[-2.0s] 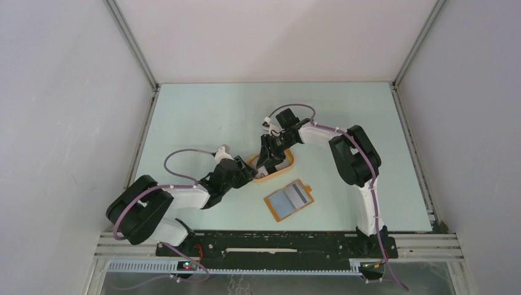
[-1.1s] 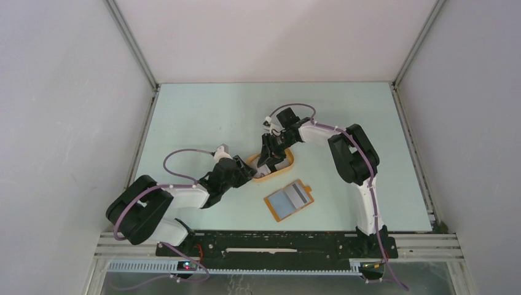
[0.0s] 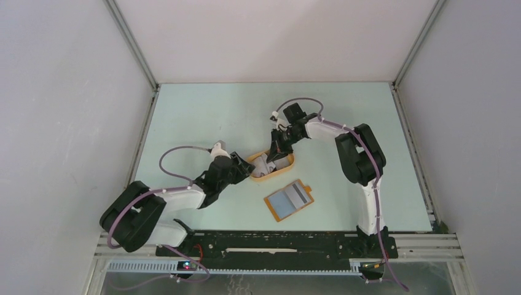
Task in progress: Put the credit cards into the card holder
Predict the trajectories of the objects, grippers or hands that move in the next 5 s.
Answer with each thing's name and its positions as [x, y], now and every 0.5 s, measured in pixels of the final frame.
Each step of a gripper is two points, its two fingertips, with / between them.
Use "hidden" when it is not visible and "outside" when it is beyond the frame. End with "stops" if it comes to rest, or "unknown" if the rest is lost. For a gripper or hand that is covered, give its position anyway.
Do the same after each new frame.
white credit card: [265, 165] [273, 157] [281, 170] [278, 172] [277, 173] [275, 176] [275, 189] [278, 198] [280, 199] [282, 200] [285, 200]
robot's left gripper: [246, 170]/[253, 166] [241, 162]/[251, 159] [252, 177]/[260, 180] [260, 180]/[266, 184] [270, 172]/[272, 173] [270, 171]/[270, 171] [272, 191]/[272, 191] [272, 200]/[272, 200] [277, 197]/[277, 197] [278, 200]/[278, 200] [280, 201]/[280, 201]
robot's right gripper: [268, 161]/[268, 161] [275, 153]/[275, 153] [282, 166]/[282, 166] [279, 170]/[279, 170] [279, 169]/[279, 169] [281, 169]/[281, 167] [301, 169]/[304, 161] [304, 185]/[307, 179] [304, 189]/[307, 184] stops

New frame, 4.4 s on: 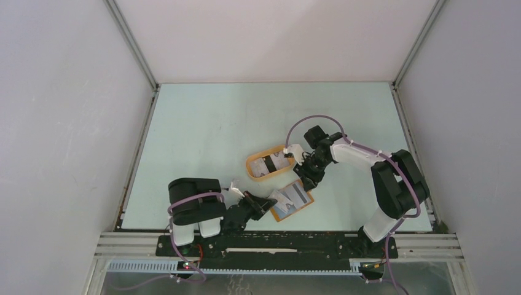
white credit card: [282, 200] [284, 200] [287, 199] [289, 199] [291, 197] [294, 196] stops
robot's left gripper: [277, 200]/[277, 200] [279, 201]/[279, 201] [283, 201]/[283, 201] [285, 201]/[285, 201] [287, 198]/[287, 198] stops
robot's right gripper: [305, 190]/[308, 186] [305, 191]/[308, 187] [305, 191]/[308, 187] [305, 191]/[308, 187] [305, 192]/[307, 188] [304, 192]/[306, 189] [304, 192]/[306, 189] [304, 192]/[306, 189] [302, 193]/[304, 191] [300, 193]/[302, 190] [297, 191]/[298, 189]

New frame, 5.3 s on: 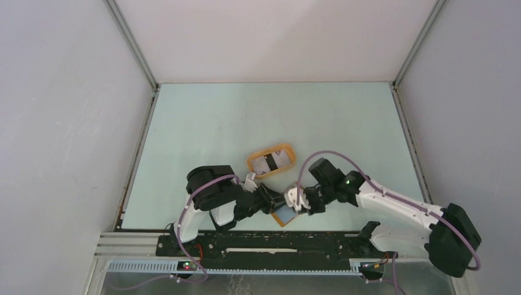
robot's left gripper: [289, 201]/[290, 199] [289, 201]/[290, 199] [289, 201]/[290, 198] [289, 201]/[290, 198] [287, 203]/[289, 199] [280, 210]/[283, 208] [276, 208]/[280, 209] [259, 190]/[274, 201] [252, 201]/[268, 214] stops
robot's right gripper: [299, 213]/[299, 213] [287, 212]/[287, 212] [287, 208]/[287, 208] [292, 202]/[292, 202] [300, 197]/[300, 196] [304, 190]/[303, 184] [310, 183]/[314, 163] [306, 189]/[312, 176] [303, 197]/[306, 186] [308, 193]/[306, 179] [309, 197]/[304, 187]

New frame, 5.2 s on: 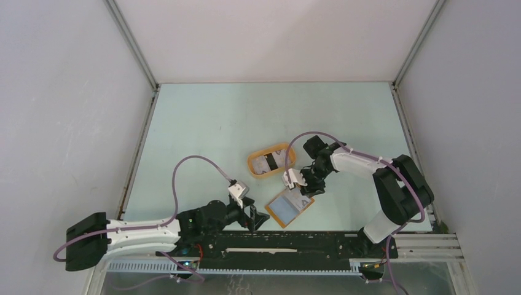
orange card holder: [290, 205] [288, 201] [287, 200] [284, 201] [275, 201] stops
robot's left gripper: [255, 201]/[269, 215] [254, 203]/[268, 216] [253, 201]/[268, 213] [251, 203]/[264, 210] [252, 205]/[263, 207] [255, 205]/[263, 206] [252, 200]/[259, 201] [250, 204]/[256, 204] [251, 199]/[261, 201] stops
robot's right gripper: [308, 196]/[304, 187] [306, 188]/[306, 188] [305, 190]/[305, 190] [303, 197]/[303, 197] [287, 195]/[287, 195] [277, 197]/[277, 197] [259, 198]/[259, 198] [260, 199]/[260, 191] [278, 190]/[277, 188] [276, 198]/[276, 198] [275, 198]/[275, 198]

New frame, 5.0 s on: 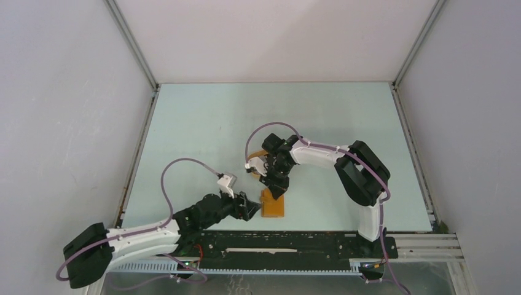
robot's left gripper: [247, 198]/[260, 204] [254, 198]/[264, 207] [260, 199]/[262, 200] [257, 197]/[258, 198] [248, 196]/[255, 200] [260, 199]/[265, 202] [263, 204]/[267, 206] [262, 204]/[265, 205] [262, 204]/[266, 205] [259, 204]/[264, 206] [244, 186]/[256, 197]
robot's right gripper: [275, 198]/[275, 198] [275, 198]/[275, 198] [275, 198]/[275, 198] [275, 198]/[275, 198] [274, 199]/[275, 198] [275, 199]/[275, 196] [276, 199]/[276, 196] [282, 186]/[285, 181] [280, 195]/[284, 190] stops

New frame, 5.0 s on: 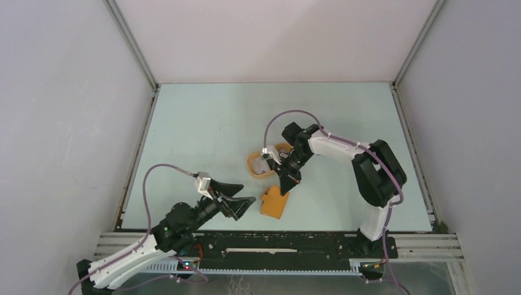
orange card holder: [274, 202] [275, 200] [276, 197] [276, 196] [276, 196] [276, 196] hidden hidden [291, 201] stops
robot's left gripper: [244, 186]/[255, 197] [250, 190]/[262, 202] [258, 200]/[269, 211] [265, 205]/[272, 214] [271, 207]/[273, 209] [269, 201]/[269, 202] [276, 197]/[280, 201] [288, 200]/[299, 213] [270, 194]/[279, 203] [272, 195]/[280, 204] [271, 198]/[278, 206]
robot's right gripper: [282, 193]/[282, 193] [283, 191]/[283, 191] [285, 187]/[285, 187] [285, 187]/[285, 187] [284, 189]/[284, 189] [295, 172]/[296, 167] [312, 154]/[314, 149] [314, 153]/[317, 148] [310, 188]/[307, 163] [302, 201]/[297, 189] [300, 205]/[298, 199]

